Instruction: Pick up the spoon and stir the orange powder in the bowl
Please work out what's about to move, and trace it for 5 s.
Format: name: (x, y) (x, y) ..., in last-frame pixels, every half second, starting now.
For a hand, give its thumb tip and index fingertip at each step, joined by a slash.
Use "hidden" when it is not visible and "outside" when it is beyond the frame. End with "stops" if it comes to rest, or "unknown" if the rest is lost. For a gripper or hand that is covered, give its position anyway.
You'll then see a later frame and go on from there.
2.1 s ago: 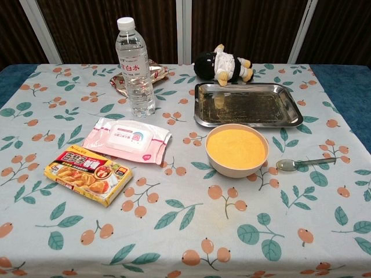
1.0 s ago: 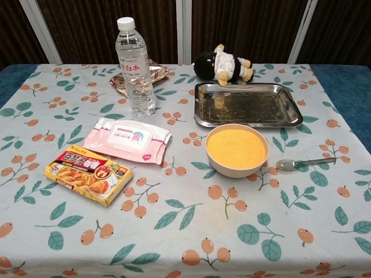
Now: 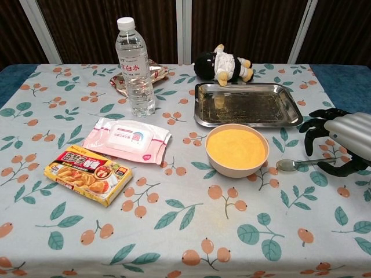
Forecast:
translucent grey plastic spoon: (304, 164) (304, 164) (308, 163) (293, 139) (255, 130) (234, 135) stops
right robot hand: (319, 164)/(309, 154) (318, 168)/(307, 156) (317, 165)/(309, 157) (300, 139)/(294, 133) (262, 129)/(257, 123) (251, 125)/(235, 109) (257, 113)/(235, 92) (253, 116)/(240, 105) (245, 132)/(234, 124) (242, 136)/(233, 129) (241, 134)/(234, 129)

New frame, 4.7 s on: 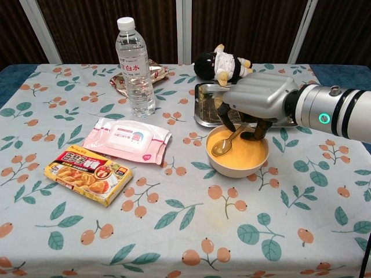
translucent grey plastic spoon: (231, 137) (234, 136) (244, 124) (250, 116) (235, 130) (238, 123) (236, 123) (229, 130) (231, 132) (235, 124) (236, 113)
right robot hand: (242, 136)/(234, 130) (241, 133)/(234, 129) (249, 117)/(242, 114) (255, 107)/(247, 105) (239, 119)/(231, 118) (243, 112)/(234, 111) (240, 113)/(232, 111) (233, 119)/(224, 117) (236, 121)/(227, 119) (240, 114)/(231, 111) (241, 104)/(232, 102)

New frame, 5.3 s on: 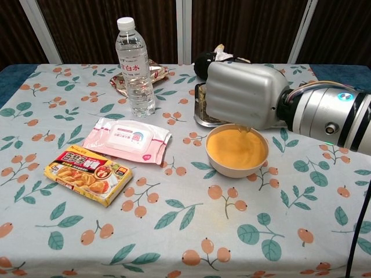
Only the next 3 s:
translucent grey plastic spoon: (244, 112) (240, 119) (245, 105) (248, 81) (241, 100) (233, 103) (233, 103)
right robot hand: (249, 105)/(240, 103) (245, 112)/(237, 109) (251, 97)/(242, 94) (257, 75)/(249, 70) (253, 98)/(245, 93) (259, 99)/(239, 81) (336, 79)/(328, 49)

